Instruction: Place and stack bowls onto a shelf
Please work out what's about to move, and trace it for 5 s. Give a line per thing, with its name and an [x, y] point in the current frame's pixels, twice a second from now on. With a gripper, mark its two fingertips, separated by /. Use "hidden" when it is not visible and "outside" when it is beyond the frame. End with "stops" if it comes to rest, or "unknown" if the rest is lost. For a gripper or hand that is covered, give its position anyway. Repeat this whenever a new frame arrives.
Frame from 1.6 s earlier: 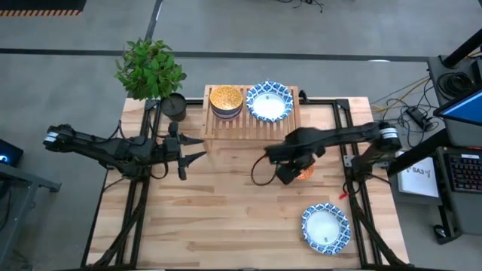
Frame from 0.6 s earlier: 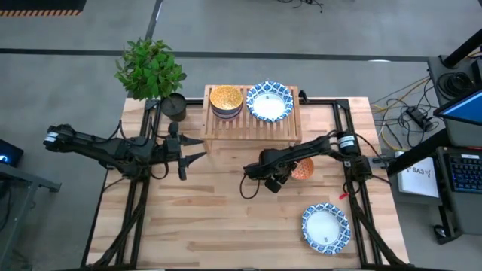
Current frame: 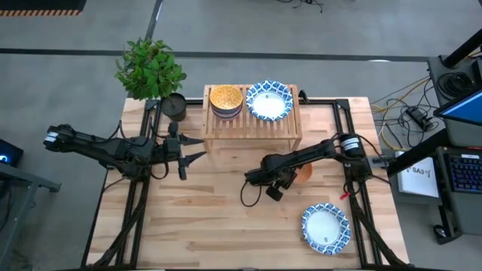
orange patterned bowl: [299, 171] [267, 138] [236, 105] [234, 98] [232, 90] [229, 93] [228, 93] [227, 92] [228, 90] [228, 93] [228, 95]
robot's left gripper: [205, 142]/[206, 151] [204, 142]/[206, 151] [193, 138]/[195, 147] stops
robot's right gripper: [290, 182]/[290, 182] [254, 191]/[254, 191] [234, 126]/[234, 126] [231, 98]/[231, 97] [237, 105]/[237, 105] [238, 106]/[236, 103] [240, 102]/[238, 98] [234, 104]/[233, 99] [234, 103]/[233, 101] [233, 105]/[232, 97] [228, 106]/[228, 95]

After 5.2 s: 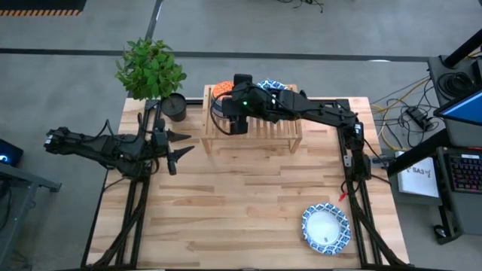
robot's right gripper: [225, 106]/[226, 95] [222, 116]/[222, 112] [228, 105]/[228, 105] [236, 97]/[236, 97] [232, 99]/[232, 99] [232, 108]/[232, 108] [244, 140]/[244, 140] [262, 192]/[262, 192] [295, 227]/[296, 226] [302, 241]/[311, 237] [303, 242]/[305, 241]

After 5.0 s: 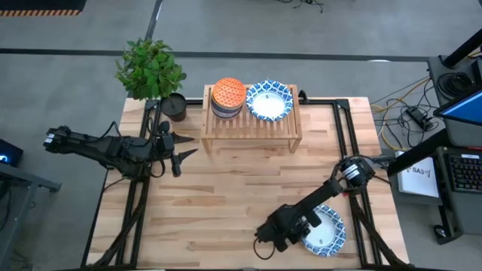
blue and white bowl: [322, 230] [278, 215] [251, 154] [254, 110] [262, 87] [268, 87] [267, 96] [267, 96] [267, 96] [265, 94] [264, 93]
robot's right gripper: [303, 242]/[305, 241] [273, 231]/[273, 230] [254, 178]/[254, 178] [261, 131]/[261, 131] [267, 108]/[267, 108] [270, 106]/[270, 104] [268, 111]/[270, 104] [266, 113]/[272, 108] [259, 104]/[259, 104] [258, 110]/[258, 110] [246, 97]/[246, 97]

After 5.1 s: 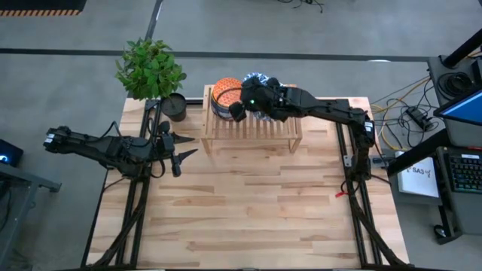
robot's right gripper: [243, 95]/[243, 95] [245, 99]/[245, 99] [250, 102]/[250, 102] [248, 111]/[254, 105] [250, 109]/[254, 104] [257, 104]/[257, 104] [263, 104]/[264, 102] [262, 109]/[266, 101] [261, 105]/[263, 100] [259, 105]/[259, 105] [263, 106]/[263, 106]

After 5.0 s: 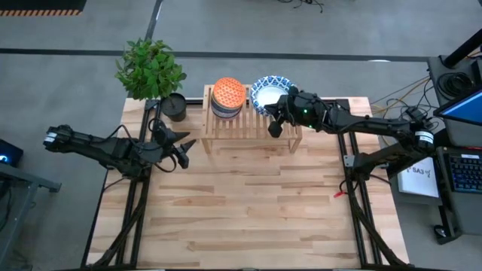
robot's left gripper: [191, 133]/[196, 139] [181, 134]/[186, 140] [194, 156]/[194, 159] [188, 149]/[188, 149] [193, 157]/[193, 157] stops
robot's right gripper: [263, 106]/[263, 106] [269, 130]/[269, 130] [288, 137]/[288, 137] [294, 142]/[294, 142] [294, 142]/[294, 142] [296, 142]/[296, 142] [298, 143]/[298, 143] [299, 134]/[299, 134] stops

